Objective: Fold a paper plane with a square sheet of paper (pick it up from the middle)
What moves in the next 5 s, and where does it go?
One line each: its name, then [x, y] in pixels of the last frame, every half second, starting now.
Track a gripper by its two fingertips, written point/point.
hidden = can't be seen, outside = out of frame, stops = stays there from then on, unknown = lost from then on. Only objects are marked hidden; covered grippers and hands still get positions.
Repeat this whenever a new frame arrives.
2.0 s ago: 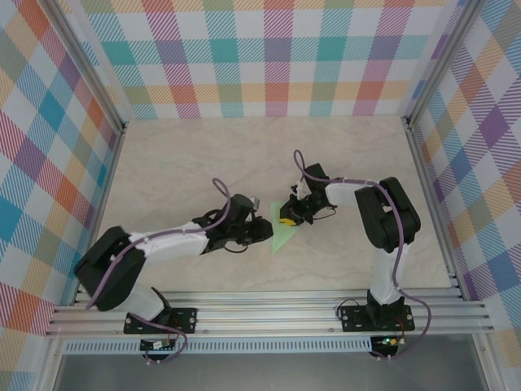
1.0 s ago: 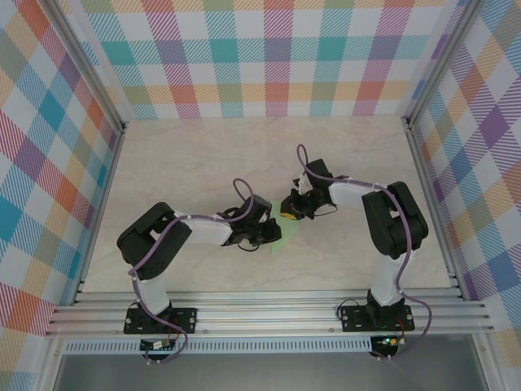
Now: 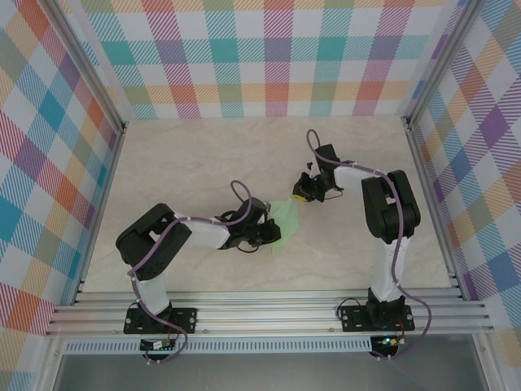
light green folded paper: [283, 222] [283, 222] [283, 222] [282, 222] [282, 222] [281, 222] [281, 222] [280, 222] [283, 223] [296, 225] [287, 228]
robot's left gripper: [278, 237]/[279, 236] [277, 235]/[281, 233] [275, 229]/[279, 229] [273, 233]/[276, 232] [273, 234]/[276, 234] [272, 236]/[274, 235] [273, 236]/[275, 235] [274, 236]/[275, 235] [267, 233]/[272, 231] [231, 223]/[240, 219] [203, 229]/[214, 222]
robot's right gripper: [294, 195]/[295, 196] [298, 198]/[305, 203] [288, 222]/[297, 228] [290, 222]/[300, 229] [287, 224]/[296, 230] [282, 220]/[290, 226] [279, 219]/[283, 222] [279, 221]/[282, 223] [283, 220]/[284, 220] [308, 203]/[309, 203] [286, 226]/[289, 224]

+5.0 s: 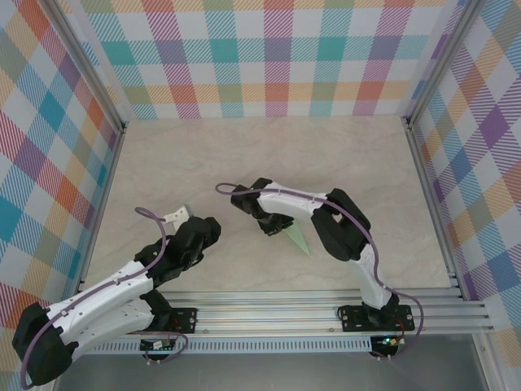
light green folded paper: [287, 228] [278, 231] [278, 231] [277, 231] [277, 231] [277, 231] [279, 231] [281, 231] [282, 231] stops
robot's left gripper: [203, 229]/[213, 222] [202, 231]/[213, 224] [226, 235]/[237, 230] [242, 237]/[253, 233] [246, 236]/[256, 231] [249, 236]/[260, 232] [253, 236]/[266, 232] [258, 243]/[272, 237] [264, 242]/[276, 237] [271, 238]/[280, 233] [276, 236]/[284, 233]
robot's right gripper: [285, 226]/[288, 224] [262, 237]/[282, 228] [289, 235]/[293, 235] [285, 237]/[287, 237] [282, 236]/[285, 237] [286, 238]/[289, 238] [290, 239]/[293, 240] stops

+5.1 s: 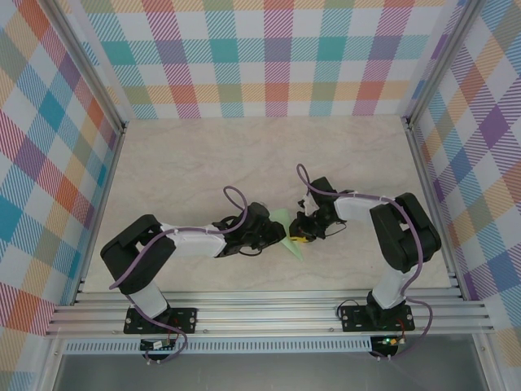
light green folded paper: [286, 230] [288, 226] [290, 226] [291, 226] stops
robot's left gripper: [277, 237]/[284, 234] [281, 235]/[282, 234] [282, 234]/[284, 233] [285, 236]/[287, 235] [287, 234]/[287, 234] [288, 234]/[288, 234] [289, 233]/[290, 233] [290, 232]/[290, 232] [289, 232]/[290, 232] [289, 233]/[291, 232] [274, 228]/[290, 221]

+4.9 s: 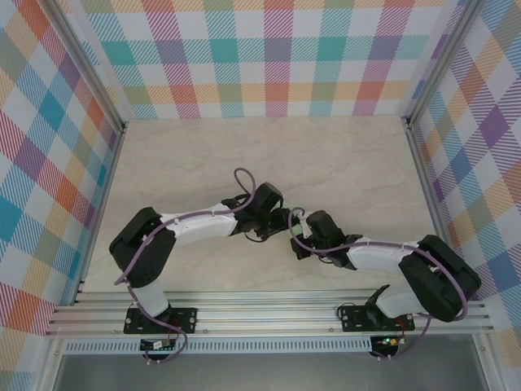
robot's left gripper: [277, 230]/[292, 224] [275, 225]/[286, 220] [282, 229]/[291, 225] [293, 224]/[302, 221] [294, 224]/[303, 221] [294, 225]/[304, 221] [295, 224]/[307, 220] stops
robot's right gripper: [292, 242]/[293, 242] [293, 240]/[293, 240] [296, 242]/[298, 242] [298, 242]/[301, 243] [296, 238]/[301, 239] [301, 237]/[302, 237] [301, 236]/[301, 237] [301, 236]/[305, 239] [304, 243]/[308, 245] [305, 246]/[306, 247] [304, 249]/[304, 249]

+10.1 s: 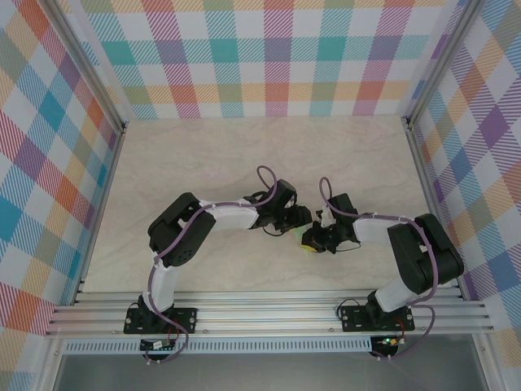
robot's left gripper: [298, 225]/[309, 221] [296, 220]/[308, 215] [293, 218]/[304, 215] [289, 211]/[300, 208] [283, 201]/[294, 197] [274, 193]/[285, 189] [301, 208]/[311, 204] [298, 217]/[306, 213] stops
robot's right gripper: [301, 245]/[302, 246] [300, 245]/[301, 246] [300, 245]/[301, 246] [301, 245]/[302, 245] [301, 245]/[302, 246] [300, 245]/[301, 246] [300, 245]/[300, 246] [299, 244]/[301, 245] [299, 246]/[300, 247] [303, 256]/[305, 257] [303, 249]/[306, 251]

